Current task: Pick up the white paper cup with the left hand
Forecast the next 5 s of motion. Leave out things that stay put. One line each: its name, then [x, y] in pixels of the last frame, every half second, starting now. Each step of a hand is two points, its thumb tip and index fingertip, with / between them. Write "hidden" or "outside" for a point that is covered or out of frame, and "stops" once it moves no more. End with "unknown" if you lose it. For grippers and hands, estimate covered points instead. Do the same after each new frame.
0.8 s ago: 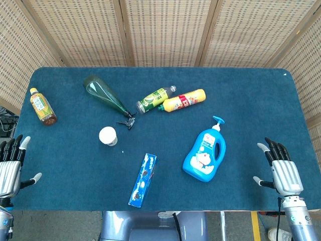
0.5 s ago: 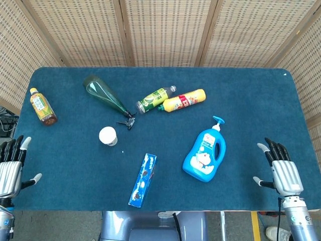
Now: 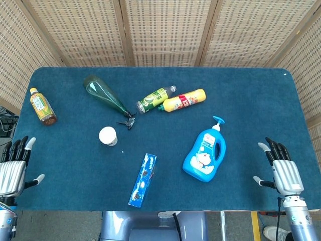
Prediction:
white paper cup: [108, 136] [108, 136] [108, 136] [108, 136] [108, 137] [112, 137] [113, 142] [107, 144] [105, 145] stops
left hand: [44, 175]/[35, 138] [63, 164]/[60, 126] [84, 156]/[86, 123] [103, 149]/[109, 122] [108, 148]/[112, 126] [111, 146]/[114, 127] [112, 150]/[114, 133] [106, 153]/[107, 133] [102, 153]/[102, 127] [107, 154]/[107, 130] [110, 156]/[111, 135]
right hand: [254, 177]/[258, 143] [255, 176]/[260, 143] [256, 176]/[262, 142] [258, 176]/[264, 141] [259, 175]/[267, 140] [258, 175]/[266, 140] [256, 176]/[263, 142] stops

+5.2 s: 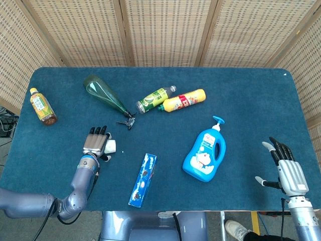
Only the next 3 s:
white paper cup: [105, 146] [105, 146] [109, 143] [112, 143] [111, 148] [104, 149] [104, 149]
left hand: [110, 157]/[111, 136] [108, 156]/[111, 136] [111, 151]/[114, 134] [117, 150]/[118, 134] [116, 155]/[115, 140] [106, 157]/[108, 139] [95, 149]/[90, 123]

